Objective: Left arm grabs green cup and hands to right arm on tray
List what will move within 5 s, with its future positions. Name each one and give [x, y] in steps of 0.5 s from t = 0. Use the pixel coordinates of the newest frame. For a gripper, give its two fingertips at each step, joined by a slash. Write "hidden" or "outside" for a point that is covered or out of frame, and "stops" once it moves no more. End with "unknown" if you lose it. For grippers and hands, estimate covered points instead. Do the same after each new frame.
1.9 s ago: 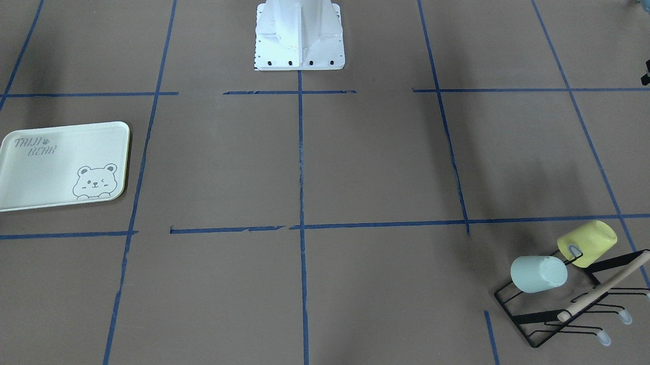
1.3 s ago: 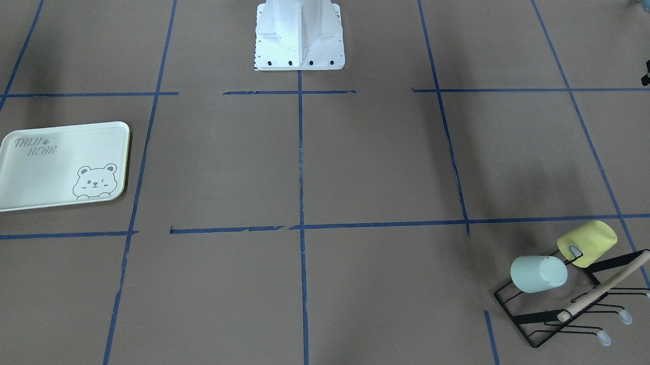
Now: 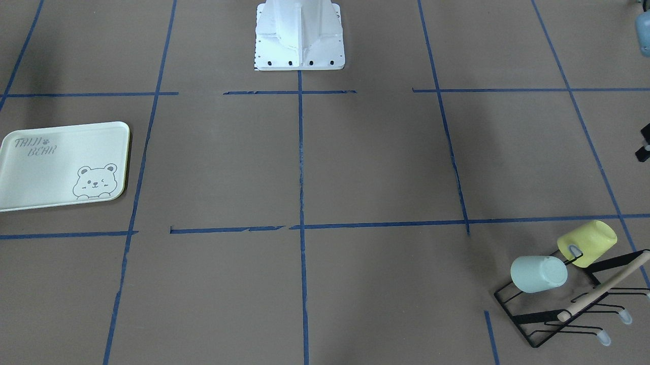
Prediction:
pale green cup: [538, 274] [538, 274] [538, 274] [538, 274] [538, 274] [538, 274] [538, 274] [537, 274] [536, 275] [555, 265] [576, 254]
robot's left gripper: outside/[643, 160] [615, 216]/[569, 212] [585, 260]/[539, 260] [573, 277]/[529, 278] [570, 277]/[527, 279] [565, 276]/[522, 277] [564, 275]/[521, 276] [562, 275]/[521, 277] [558, 277]/[528, 279] [577, 275]/[546, 276] [601, 258]/[570, 257]

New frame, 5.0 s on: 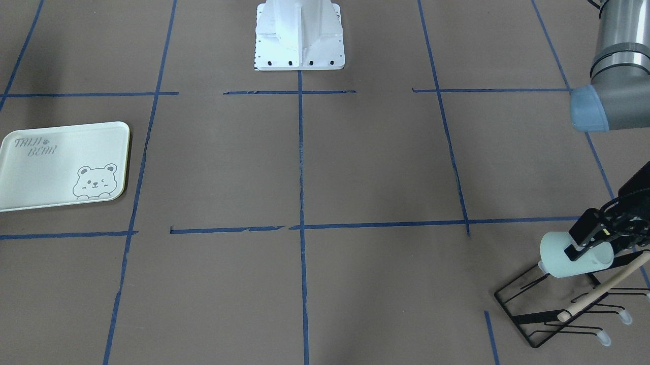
pale green cup: [576, 253] [531, 234] [487, 214] [437, 181] [407, 143] [379, 108] [352, 85] [339, 76] [328, 69] [319, 63] [318, 62]
robot's left gripper: [601, 258]/[570, 257] [566, 240]/[540, 240] [506, 216]/[489, 215] [453, 185]/[442, 183] [412, 142]/[405, 137] [385, 113]/[379, 104] [364, 95]/[358, 84] [345, 82]/[339, 69] [333, 76]/[327, 64] stops
robot's right gripper: outside outside [23, 119]/outside [137, 113]/[117, 131] [197, 61]/[190, 92] [264, 43]/[260, 78] [289, 39]/[284, 76] [294, 39]/[289, 74] [297, 38]/[292, 71] [306, 32]/[301, 64] [311, 36]/[306, 63]

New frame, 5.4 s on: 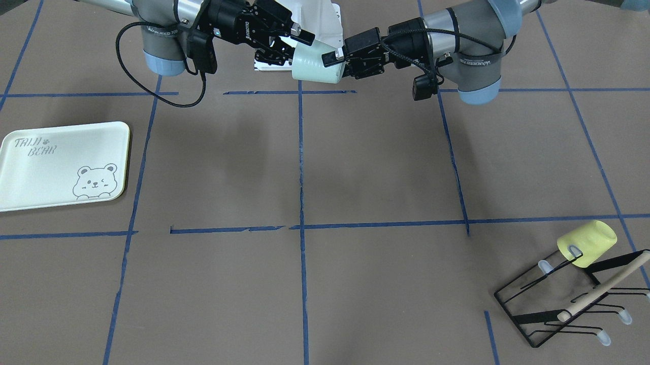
pale green cup: [317, 62] [315, 62] [313, 62] [311, 61] [310, 59] [298, 77] [277, 111] [237, 136] [155, 143] [74, 150] [44, 156]
robot's left gripper: [330, 74]/[324, 62] [327, 73]/[321, 61] [326, 73]/[319, 61] [325, 73]/[319, 60] [327, 81]/[317, 64] [328, 114]/[318, 102] [360, 164]/[342, 161] [419, 185]/[387, 190] [508, 172]/[468, 171] [630, 143]/[589, 136] outside/[647, 102]
robot's right gripper: [314, 41]/[311, 60] [316, 41]/[313, 60] [318, 46]/[315, 58] [318, 50]/[317, 54] [317, 49]/[317, 50] [316, 52]/[316, 53] [307, 97]/[306, 98] [255, 138]/[254, 138] [157, 146]/[155, 147] [53, 142]/[51, 143] [15, 138]/[13, 138]

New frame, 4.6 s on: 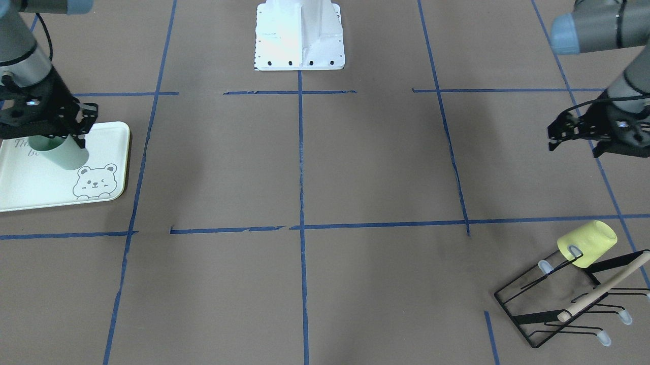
pale green cup: [59, 151] [41, 157] [23, 164] [37, 167] [45, 167] stops
robot's left gripper: [646, 136]/[606, 129] outside outside outside stops
robot's right gripper: [39, 140]/[37, 141] [14, 141]/[12, 141] [30, 161]/[29, 162] [62, 159]/[46, 161] [73, 152]/[35, 158] [40, 136]/outside outside outside outside stops

